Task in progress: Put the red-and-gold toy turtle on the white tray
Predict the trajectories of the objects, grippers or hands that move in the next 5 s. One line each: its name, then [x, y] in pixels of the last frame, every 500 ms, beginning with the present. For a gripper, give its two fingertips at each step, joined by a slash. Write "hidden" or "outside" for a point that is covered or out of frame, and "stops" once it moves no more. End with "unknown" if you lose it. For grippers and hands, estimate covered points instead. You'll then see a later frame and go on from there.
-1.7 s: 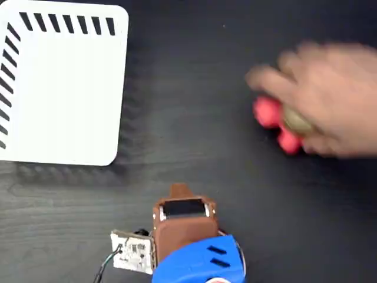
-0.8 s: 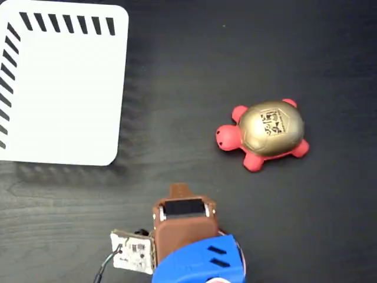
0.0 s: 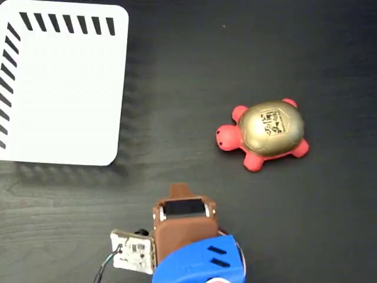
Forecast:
robot gripper: [179, 186]/[181, 197] [179, 186]/[181, 197] [179, 186]/[181, 197] [179, 186]/[181, 197] [179, 186]/[181, 197] [185, 183]/[187, 194] [194, 178]/[195, 189] [205, 170]/[206, 183] [252, 122]/[248, 155] [283, 95]/[276, 146] [285, 94]/[278, 153]

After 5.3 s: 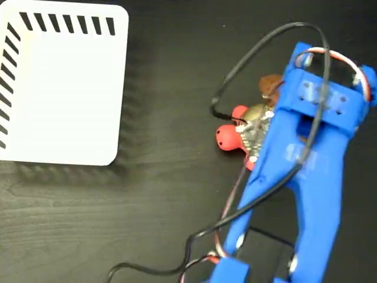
red-and-gold toy turtle: [266, 133] [267, 136] [268, 140] [273, 124] [278, 104] [221, 88] [96, 66] [41, 62] [42, 70] [47, 79] [60, 83]
robot gripper: [283, 96]/[275, 154] [279, 105]/[274, 158] [275, 115]/[272, 162] [279, 99]/[277, 148] [285, 78]/[283, 131] [227, 60]/[231, 116] [96, 38]/[109, 92] [38, 35]/[55, 86] [39, 45]/[57, 95] [43, 54]/[60, 103] [41, 47]/[62, 106]

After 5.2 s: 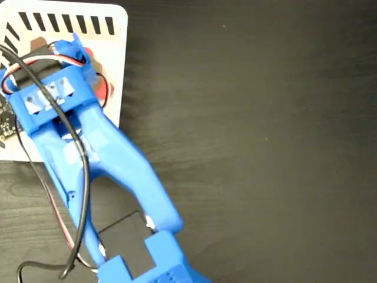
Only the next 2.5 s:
robot gripper: [39, 41]/[62, 106] [59, 35]/[78, 94] [103, 59]/[115, 99] [156, 125]/[159, 141] [170, 171]/[172, 182] [174, 189]/[176, 200]

